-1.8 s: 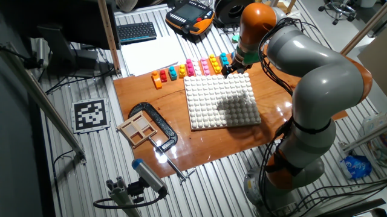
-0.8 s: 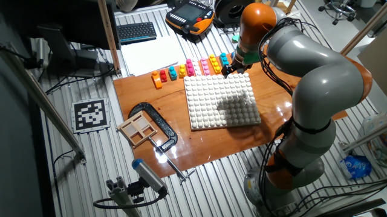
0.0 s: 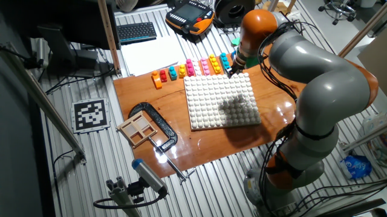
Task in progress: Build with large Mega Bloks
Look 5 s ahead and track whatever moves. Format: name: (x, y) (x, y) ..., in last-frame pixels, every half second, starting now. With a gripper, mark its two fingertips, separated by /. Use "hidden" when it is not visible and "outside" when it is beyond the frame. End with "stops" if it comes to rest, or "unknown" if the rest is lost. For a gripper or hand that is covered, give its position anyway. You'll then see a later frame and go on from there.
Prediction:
gripper: (230, 77)/(238, 74) (235, 68)/(237, 67) (237, 65)/(237, 65) (239, 63)/(239, 63) (239, 62)/(239, 62) (237, 62)/(237, 62) (236, 61)/(236, 61) (236, 61)/(236, 61) (237, 60)/(237, 60) (236, 55)/(236, 55) (236, 52)/(236, 52)

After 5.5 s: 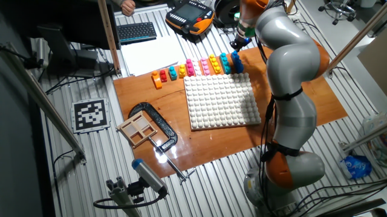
gripper: (237, 51)/(237, 51) (237, 51)/(237, 51) (237, 51)/(237, 51) (240, 51)/(240, 51) (239, 54)/(240, 54) (237, 56)/(241, 55) (237, 57)/(242, 56) (235, 58)/(242, 57) (235, 60)/(242, 59) stops

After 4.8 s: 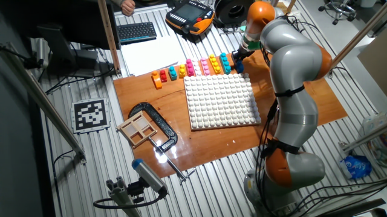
long blue block: (238, 63) (238, 62) (239, 61) (240, 60) (242, 63) (244, 64) (245, 66) (247, 72) (248, 77) (249, 79) (250, 80)
gripper: (236, 61)/(240, 60) (236, 61)/(240, 60) (236, 59)/(240, 58) (240, 59)/(244, 58) (242, 63)/(246, 63) (242, 63)/(246, 63) (244, 65)/(248, 65) (246, 73)/(250, 73) (246, 77)/(250, 77) stops

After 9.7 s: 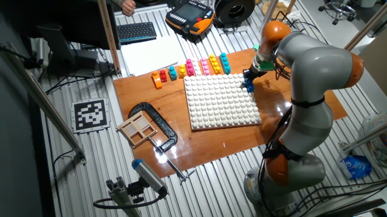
gripper: (246, 81)/(250, 80) (246, 79)/(249, 79) (245, 76)/(249, 76) (245, 76)/(249, 75) (245, 76)/(250, 75) (244, 74)/(251, 73) (242, 72)/(247, 72) (244, 72)/(245, 72) (244, 72)/(244, 72) (244, 72)/(244, 72) (239, 70)/(240, 70)

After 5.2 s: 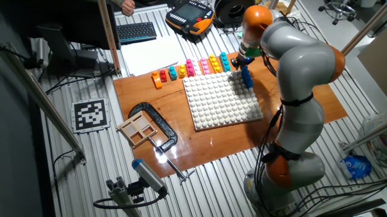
gripper: (236, 69)/(239, 68) (232, 67)/(237, 66) (232, 67)/(237, 66) (232, 66)/(236, 66) (229, 63)/(234, 62) (227, 60)/(232, 60) (224, 60)/(231, 59) (223, 60)/(230, 59) (221, 61)/(229, 61) (223, 62)/(227, 61) (225, 61)/(229, 61)

